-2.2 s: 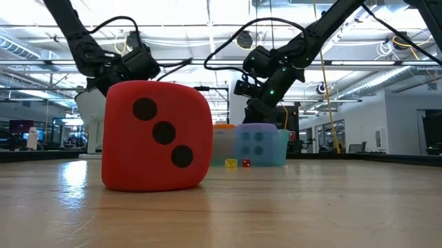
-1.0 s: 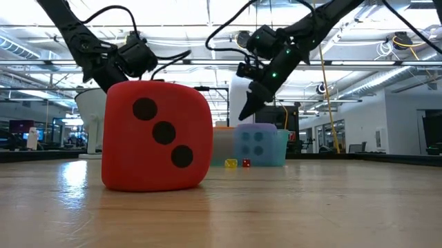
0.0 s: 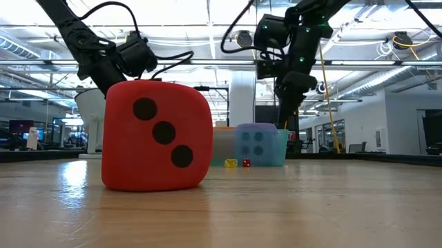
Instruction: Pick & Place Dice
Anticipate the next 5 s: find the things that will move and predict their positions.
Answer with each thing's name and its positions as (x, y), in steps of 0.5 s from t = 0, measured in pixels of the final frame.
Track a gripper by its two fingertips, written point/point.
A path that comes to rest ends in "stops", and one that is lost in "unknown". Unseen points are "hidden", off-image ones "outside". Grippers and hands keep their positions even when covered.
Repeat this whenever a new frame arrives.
translucent teal bin: (228, 147) (232, 147) (236, 147) (240, 147) (240, 147) (240, 147) (239, 147) (238, 147) (229, 146) (224, 145) (223, 146)
large purple foam die: (256, 144) (251, 144) (246, 144) (241, 144) (241, 144) (241, 144) (240, 144) (238, 144) (230, 143) (224, 142) (224, 143)
robot's left gripper: (161, 145)/(161, 145) (166, 141)/(166, 141) (167, 141)/(167, 142) (176, 142)/(176, 142) (173, 144)/(173, 145) (170, 146)/(170, 146) (171, 146)/(171, 146) (173, 144)/(173, 144) (173, 143)/(173, 144) (171, 144)/(171, 145) (169, 142)/(169, 143)
robot's right gripper: (281, 123)/(281, 123) (278, 133)/(278, 133) (269, 135)/(269, 135) (250, 128)/(250, 128) (251, 121)/(251, 121) (284, 104)/(284, 104) (306, 134)/(306, 134) (292, 137)/(292, 137) (288, 145)/(288, 145) stops

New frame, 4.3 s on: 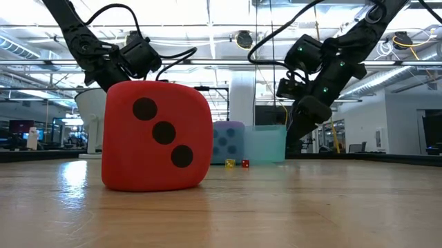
robot's left gripper: (171, 144)/(171, 144) (170, 144)/(170, 144) (163, 146)/(163, 147) (158, 111)/(158, 111) (132, 55)/(131, 55) (156, 29)/(156, 28) (171, 55)/(171, 55) (162, 63)/(162, 62) (163, 64)/(163, 64) (162, 68)/(162, 67) (159, 72)/(159, 72)
robot's right gripper: (282, 142)/(282, 142) (284, 143)/(284, 143) (291, 147)/(291, 147) (286, 120)/(286, 120) (269, 80)/(269, 80) (254, 64)/(254, 64) (217, 73)/(216, 73) (199, 67)/(185, 69) (194, 43)/(173, 66) (179, 42)/(164, 69) (174, 77)/(159, 99)

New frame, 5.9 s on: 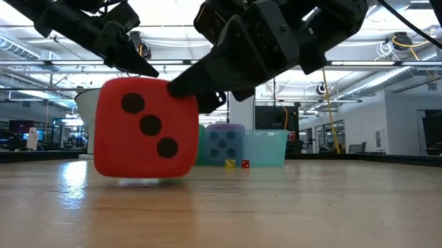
large red foam die: (146, 127) (137, 79) (171, 29) (199, 7) (205, 5) (232, 47) (254, 85) (256, 106) (254, 121) (249, 127) (246, 129)
translucent teal bin: (223, 147) (223, 147) (223, 147) (223, 147) (223, 147) (223, 147) (223, 147) (220, 147) (215, 147) (207, 147) (203, 147)
large purple foam die: (224, 144) (224, 144) (224, 144) (224, 144) (224, 144) (224, 144) (224, 144) (220, 144) (215, 144) (206, 144) (203, 144)
large green foam die: (184, 144) (184, 144) (184, 144) (184, 144) (184, 144) (184, 144) (183, 144) (180, 144) (175, 144) (166, 144) (163, 144)
robot's left gripper: (158, 74)/(158, 74) (156, 78)/(156, 77) (154, 80)/(154, 80) stops
robot's right gripper: (173, 85)/(163, 107) (168, 45)/(153, 79) outside/(178, 29) outside/(208, 4) outside (241, 4)/(245, 22) (255, 77)/(260, 81) (262, 100)/(261, 100) (253, 98)/(253, 101) (258, 119)/(258, 120) (256, 121)/(257, 122)

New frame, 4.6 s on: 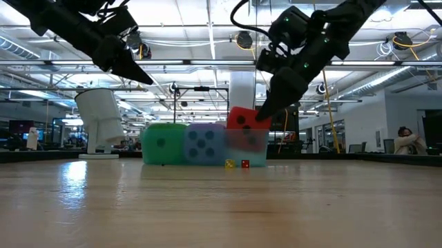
large red foam die: (248, 129) (246, 129) (247, 129) (248, 129) (249, 129) (249, 130) (250, 133) (250, 137) (251, 140) (249, 140) (243, 138)
robot's left gripper: (153, 82)/(153, 82) (152, 82)/(152, 82) (153, 81)/(153, 81) (178, 71)/(178, 70) (193, 63)/(193, 63) (231, 78)/(231, 78) (252, 111)/(252, 111) (248, 122)/(248, 122) (246, 125)/(246, 125) (247, 123)/(247, 123) (242, 102)/(242, 102)
robot's right gripper: (260, 122)/(260, 123) (256, 121)/(257, 121) (256, 120)/(261, 124) (262, 124)/(267, 128) (262, 125)/(266, 128) (261, 124)/(265, 126) (263, 125)/(263, 126) (261, 125)/(263, 124) (262, 121)/(261, 123) (259, 86)/(260, 93) (259, 77)/(262, 84)

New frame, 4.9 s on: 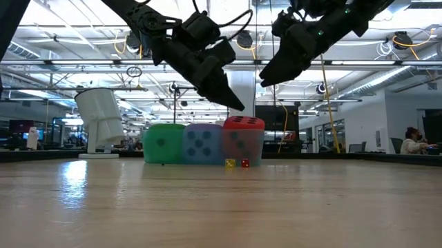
large red foam die: (243, 138) (243, 138) (243, 138) (243, 138) (243, 139) (242, 139) (238, 140) (232, 141) (226, 142) (235, 139) (243, 136)
translucent teal bin: (203, 147) (203, 147) (203, 147) (203, 147) (203, 147) (202, 147) (199, 147) (194, 147) (190, 147) (198, 147) (204, 147)
large purple foam die: (202, 144) (202, 144) (202, 144) (202, 144) (202, 144) (201, 144) (197, 144) (191, 144) (184, 144) (191, 141) (196, 138)
large green foam die: (164, 144) (164, 144) (164, 144) (164, 144) (164, 144) (163, 144) (160, 144) (154, 144) (148, 143) (154, 143) (158, 142)
small red die: (246, 163) (246, 163) (246, 163) (246, 163) (246, 163) (246, 163) (246, 163) (246, 163) (246, 163) (255, 164) (262, 164)
robot's left gripper: (242, 107)/(242, 107) (231, 62)/(231, 62) (169, 38)/(169, 37) (144, 81)/(144, 81) (144, 82)/(144, 82) (145, 80)/(145, 80) (149, 84)/(149, 84) (150, 87)/(150, 87) (150, 88)/(150, 87) (142, 114)/(142, 114) (152, 114)/(152, 114)
robot's right gripper: (259, 76)/(262, 84) (255, 64)/(260, 75) (279, 38)/(279, 56) (239, 72)/(248, 77) (242, 90)/(242, 90) (245, 115)/(245, 115) (239, 110)/(239, 110) (233, 119)/(233, 119) (240, 147)/(240, 147) (250, 145)/(250, 145) (254, 145)/(254, 145)

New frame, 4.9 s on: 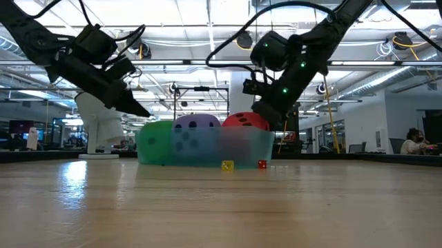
large red foam die: (243, 136) (242, 136) (239, 136) (232, 136) (234, 136) (234, 138) (235, 141) (236, 140) (236, 140) (237, 141) (244, 142)
translucent teal bin: (204, 147) (204, 147) (202, 147) (197, 147) (198, 147) (200, 147) (201, 147) (201, 147) (201, 147) (202, 147) (215, 147)
large purple foam die: (196, 138) (195, 138) (192, 139) (185, 141) (186, 142) (188, 143) (190, 143) (190, 143) (191, 142) (192, 142) (202, 143)
large green foam die: (158, 142) (157, 142) (155, 142) (149, 143) (150, 143) (152, 143) (153, 143) (153, 143) (153, 143) (155, 143) (171, 143)
robot's left gripper: (151, 116)/(151, 116) (152, 114)/(152, 114) (142, 127)/(142, 127) (145, 125)/(145, 125) (150, 115)/(150, 115) (151, 114)/(151, 114) (151, 114)/(151, 114) (154, 110)/(154, 110) (155, 110)/(155, 110) (156, 110)/(156, 110) (158, 106)/(158, 106)
robot's right gripper: (254, 143)/(254, 143) (239, 115)/(239, 115) (231, 109)/(231, 109) (227, 134)/(227, 134) (222, 120)/(222, 120) (226, 94)/(226, 94) (227, 123)/(227, 123) (219, 98)/(219, 98) (212, 90)/(212, 90) (216, 134)/(216, 134) (225, 140)/(225, 140)

